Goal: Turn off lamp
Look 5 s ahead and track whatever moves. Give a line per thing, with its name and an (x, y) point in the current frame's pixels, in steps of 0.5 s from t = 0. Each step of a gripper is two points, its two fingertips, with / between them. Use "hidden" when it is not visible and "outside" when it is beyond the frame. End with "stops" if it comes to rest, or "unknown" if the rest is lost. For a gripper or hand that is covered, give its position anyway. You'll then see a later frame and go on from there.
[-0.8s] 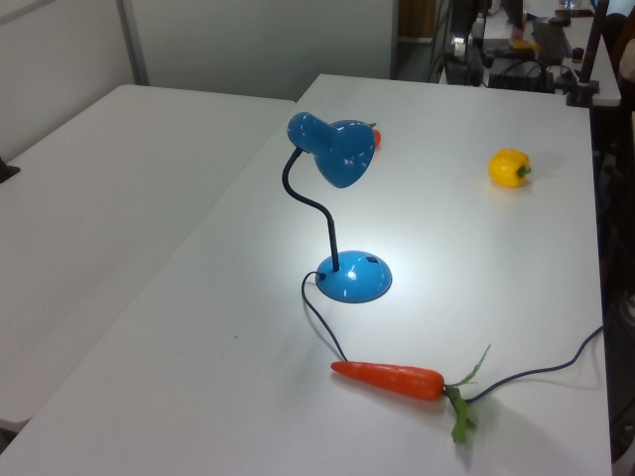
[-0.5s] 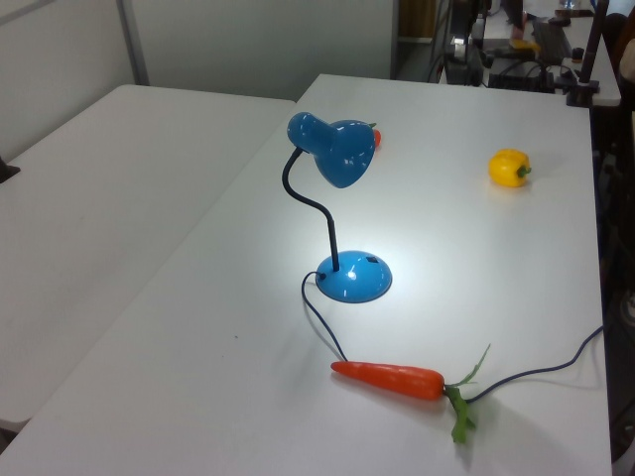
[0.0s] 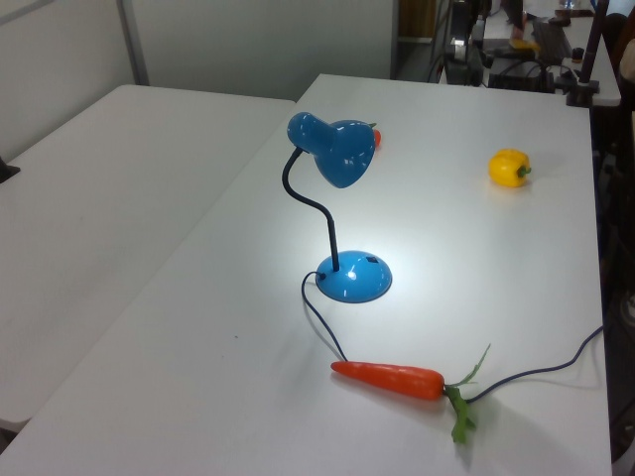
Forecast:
gripper: (477, 40)/(461, 58) (476, 45)/(462, 61) (469, 61)/(469, 62) (458, 80)/(458, 80) (427, 132)/(427, 132) (408, 182)/(408, 182) (401, 220)/(401, 220) (393, 239)/(393, 239) (387, 249)/(387, 250) (372, 249)/(372, 249) (372, 253)/(372, 253)

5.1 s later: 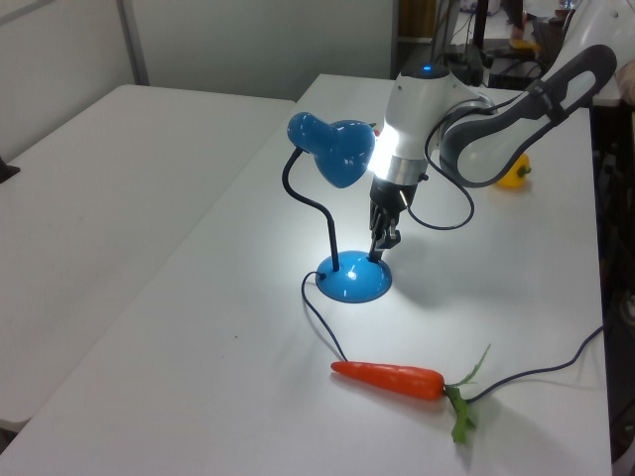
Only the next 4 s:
gripper: (374, 257)/(375, 257) (376, 260)/(376, 260) (380, 259)/(380, 260) (379, 258)/(379, 258) (380, 259)/(380, 259) (387, 258)/(388, 258) (414, 220)/(414, 220) (442, 153)/(442, 153) (459, 92)/(459, 92)

